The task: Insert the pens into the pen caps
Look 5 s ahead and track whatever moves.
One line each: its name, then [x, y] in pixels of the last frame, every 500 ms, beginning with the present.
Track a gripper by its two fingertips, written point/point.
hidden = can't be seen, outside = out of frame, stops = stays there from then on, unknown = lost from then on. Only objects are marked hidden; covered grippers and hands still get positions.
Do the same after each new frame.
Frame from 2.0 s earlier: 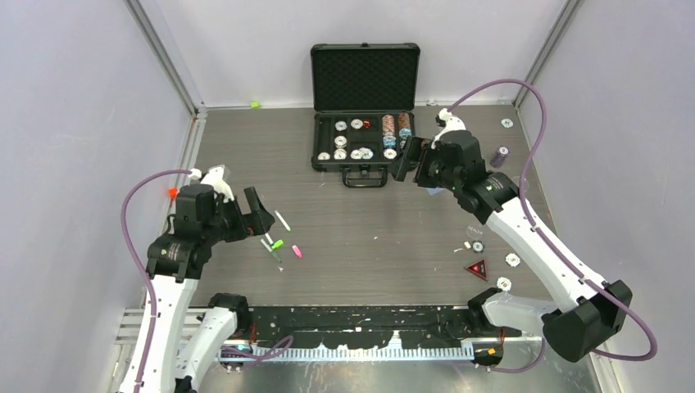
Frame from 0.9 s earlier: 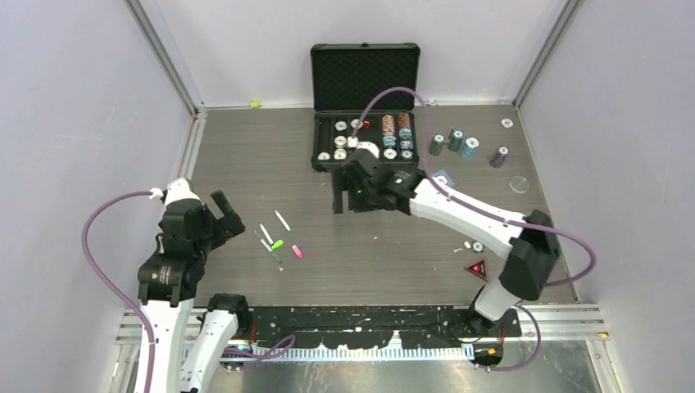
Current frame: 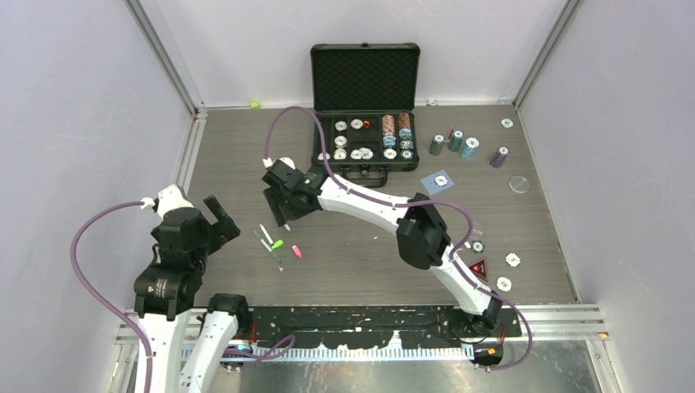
white pen with light green tip: [282, 220] [282, 220] [282, 220] [282, 220] [316, 221] hidden [351, 217] [348, 215] [345, 220] [341, 225] [339, 220]
robot's left gripper: [197, 238]/[230, 219] [195, 239]/[228, 220] [194, 239]/[228, 220] [194, 239]/[227, 220] [195, 238]/[228, 220] [210, 231]/[243, 217] [260, 220]/[286, 214] [296, 205]/[309, 202] [326, 209]/[334, 210] [338, 212]/[342, 213] [341, 209]/[342, 209]
robot's right gripper: [281, 224]/[301, 214] [280, 226]/[294, 219] [281, 226]/[289, 222] [284, 225]/[286, 225] [313, 221]/[313, 221] [350, 231]/[350, 231] [355, 226]/[355, 226] [349, 218]/[350, 217] [343, 224]/[344, 223] [341, 226]/[342, 226] [335, 231]/[351, 219]

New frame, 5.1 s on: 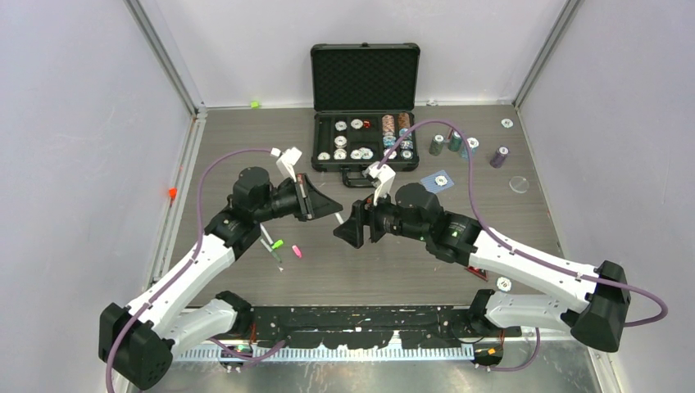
white pen with light green tip: [339, 218] [339, 214] [338, 213] hidden hidden hidden hidden [354, 219] [364, 224] [367, 229] [368, 230]
white pen with green grip: [270, 251] [270, 251] [270, 251] [270, 251] [270, 251] [270, 251] [270, 251] [270, 251] [270, 251] [269, 251] [250, 262]
robot's left gripper: [340, 206]/[340, 206] [339, 202]/[340, 202] [339, 202]/[339, 202] [338, 202]/[339, 202] [338, 202]/[338, 202] [337, 202]/[337, 202] [320, 205]/[334, 203] [294, 234]/[313, 229] [270, 246]/[291, 241] stops
robot's right gripper: [335, 231]/[352, 219] [334, 225]/[345, 216] [334, 221]/[341, 216] [333, 217]/[339, 213] [334, 217]/[338, 214] [334, 217]/[336, 215] [337, 220]/[339, 218] [354, 226]/[357, 224] [364, 231]/[366, 230] [367, 236]/[370, 234] [370, 239]/[372, 237]

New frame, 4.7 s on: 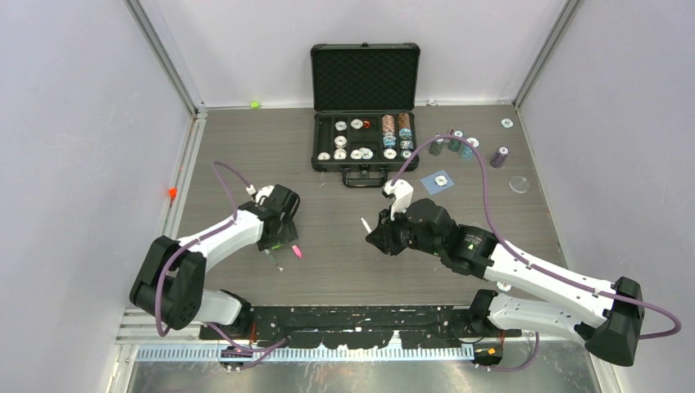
white pen with light green tip: [368, 230] [368, 230] [368, 230] [370, 229] [373, 229] [379, 228] [385, 227] [392, 225] [412, 218] [424, 215] [426, 217]
green pen cap: [276, 245] [281, 244] hidden hidden hidden [300, 236] hidden hidden hidden hidden hidden
white pen with green grip: [266, 251] [238, 270] hidden hidden hidden hidden hidden [192, 291] stops
robot's left gripper: [269, 244]/[288, 238] [273, 243]/[290, 237] [295, 243]/[310, 236] [306, 240]/[325, 235] [295, 224]/[319, 224] [293, 234]/[317, 235] [301, 234]/[312, 234] [318, 227]/[327, 230] [330, 213]/[344, 223] [319, 210]/[349, 211] [331, 227]/[349, 221]
robot's right gripper: [369, 238]/[371, 236] [369, 239]/[371, 237] [369, 238]/[371, 237] [371, 238]/[373, 236] [373, 238]/[376, 236] [376, 238]/[379, 236] [379, 240]/[382, 238] [392, 233]/[395, 232] [411, 226]/[414, 225] [424, 219]/[427, 219] [421, 226]/[424, 225]

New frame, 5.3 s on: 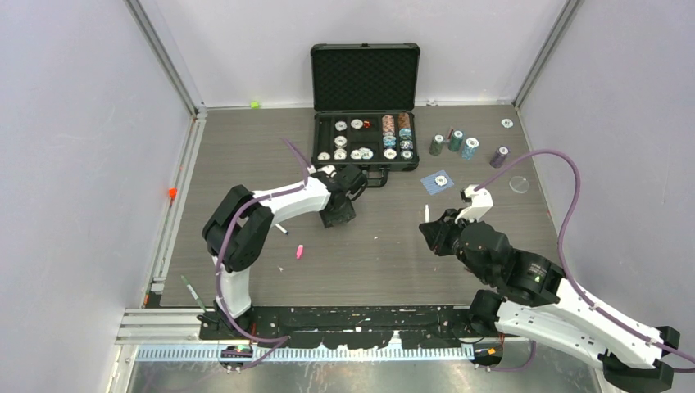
white pen with light green tip: [427, 218] [419, 219] [411, 220] [404, 219] [404, 218] [404, 218] [404, 218] [405, 217] [405, 216] [389, 214] [373, 212]
green pen cap: hidden hidden [336, 228] hidden [337, 233] [336, 233] [336, 233] [337, 233] [339, 232] [340, 212] [341, 192]
robot's left gripper: [333, 223]/[344, 218] [333, 217]/[340, 214] [335, 218]/[338, 218] [319, 237]/[346, 237] [321, 228]/[344, 231] [327, 232]/[339, 234] [331, 231]/[340, 232] [337, 232]/[338, 232] [339, 232]/[341, 232] [340, 192]/[343, 192] [334, 171]/[335, 171]
robot's right gripper: [422, 226]/[425, 226] [417, 229]/[420, 228] [409, 229]/[412, 228] [402, 227]/[405, 227] [401, 226]/[404, 226] [401, 225]/[404, 225] [401, 225]/[404, 225] [401, 225]/[404, 225] [402, 224]/[405, 224] [386, 219]/[389, 217] [362, 221]/[365, 219]

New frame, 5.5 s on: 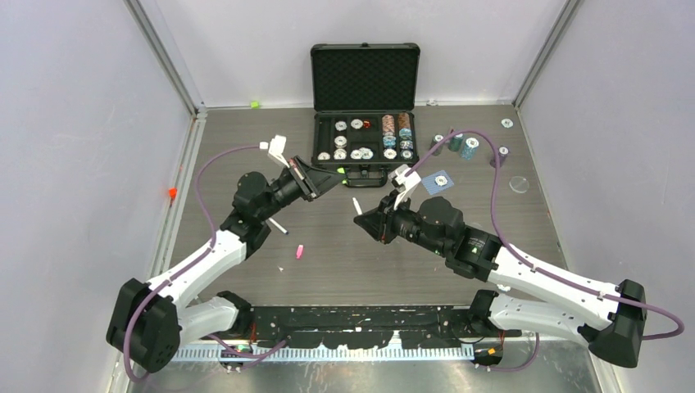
white pen with light green tip: [358, 210] [354, 205] [352, 200] [352, 200] [352, 199] [352, 199] [352, 199] [352, 199] [352, 195] [352, 191] [352, 183]
robot's right gripper: [356, 219]/[358, 217] [351, 215]/[354, 213] [349, 209]/[352, 208] [349, 209]/[352, 207] [349, 209]/[351, 208] [350, 209]/[352, 207] [350, 209]/[353, 207] [350, 208]/[353, 206] [351, 206]/[353, 204] [352, 200]/[355, 199] [354, 192]/[358, 190]

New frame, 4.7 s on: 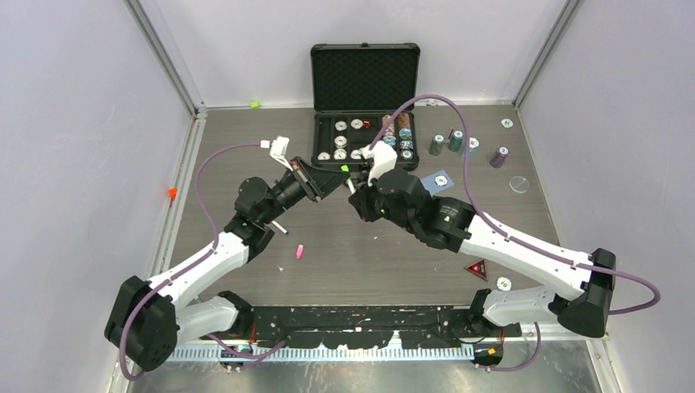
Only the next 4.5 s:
white pen with light green tip: [352, 189] [350, 177] hidden hidden [367, 167] hidden [370, 165] [368, 176] stops
green pen cap: [345, 170] [344, 160] [343, 155] [351, 152] [359, 149] [360, 139] [362, 145] [365, 154] stops
robot's left gripper: [348, 173]/[349, 174] [347, 164]/[348, 163] [346, 161]/[348, 161] [359, 160]/[359, 160] [363, 155]/[364, 155] [365, 143]/[367, 142] [363, 151]/[365, 150] [368, 162]/[369, 163] stops
robot's right gripper: [353, 197]/[356, 196] [355, 186]/[358, 184] [355, 182]/[359, 180] [362, 183]/[365, 182] [366, 178]/[369, 176] [370, 163]/[373, 161] [370, 170]/[373, 168] [363, 184]/[365, 181] stops

